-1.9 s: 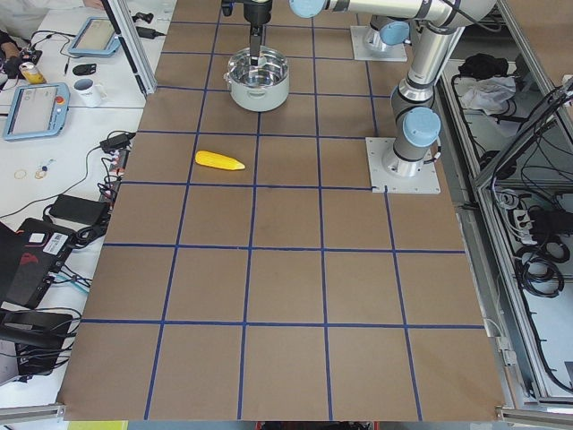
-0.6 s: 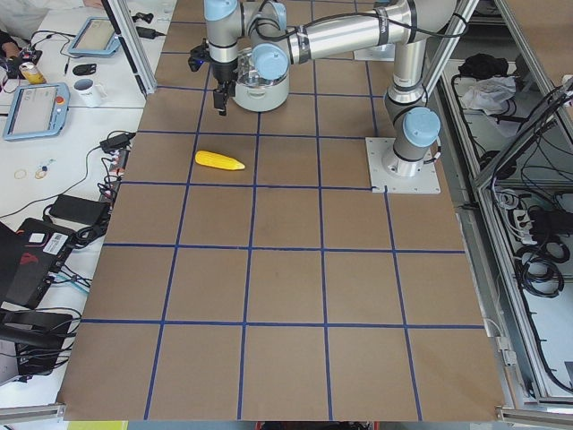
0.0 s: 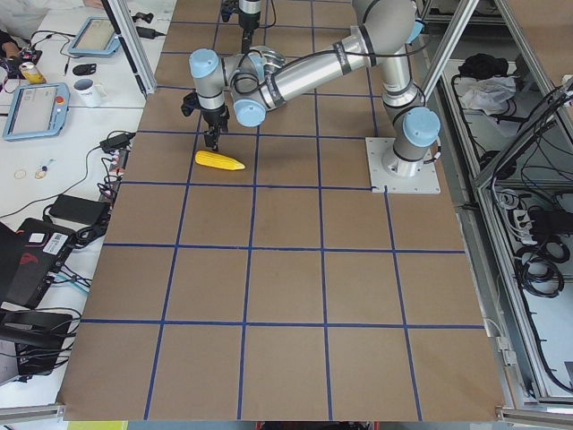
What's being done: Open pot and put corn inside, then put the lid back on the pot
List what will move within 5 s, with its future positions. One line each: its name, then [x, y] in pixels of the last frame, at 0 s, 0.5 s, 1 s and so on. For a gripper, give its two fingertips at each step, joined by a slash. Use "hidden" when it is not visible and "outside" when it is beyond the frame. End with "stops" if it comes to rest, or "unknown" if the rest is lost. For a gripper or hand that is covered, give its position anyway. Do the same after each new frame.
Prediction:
yellow corn cob: [218, 160] [218, 160] [218, 160] [219, 156] [220, 141] [221, 127] [227, 109] [239, 88] [251, 66] [255, 65] [255, 72]
left gripper: [211, 151]/[214, 142] [212, 158]/[215, 148] [213, 165]/[216, 155] [214, 164]/[217, 154] [217, 148]/[219, 139] [220, 132]/[221, 124] [227, 114]/[227, 106] [240, 92]/[240, 84] [252, 70]/[252, 62] [251, 66]/[251, 58] [246, 68]/[246, 59]
right gripper: [244, 56]/[246, 48] [247, 59]/[249, 52] [250, 62]/[252, 56] [252, 64]/[253, 58] outside outside outside outside outside outside outside

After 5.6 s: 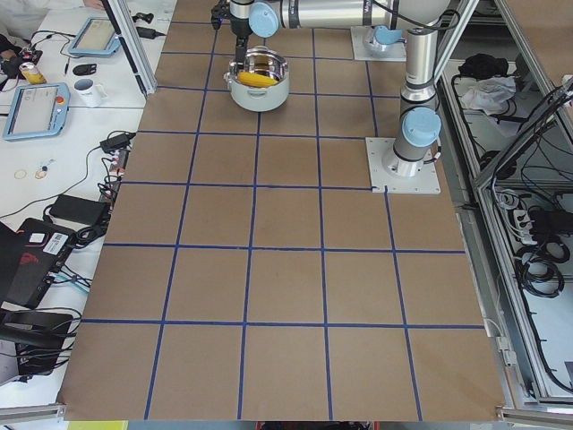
glass pot lid: hidden hidden [257, 55] [258, 61] [258, 65] stops
left gripper: [239, 70]/[240, 61] [240, 75]/[241, 66] [242, 80]/[242, 71] [243, 80]/[244, 71] [245, 79]/[246, 70] [246, 79]/[247, 70] [247, 79]/[248, 70] stops
right gripper: outside outside [252, 50]/[252, 45] [254, 58]/[254, 53] [254, 63]/[254, 57] [253, 64]/[253, 58] [253, 64]/[253, 58] [253, 64]/[253, 57] [252, 64]/[252, 57] [252, 64]/[252, 57] [254, 60]/[254, 52]

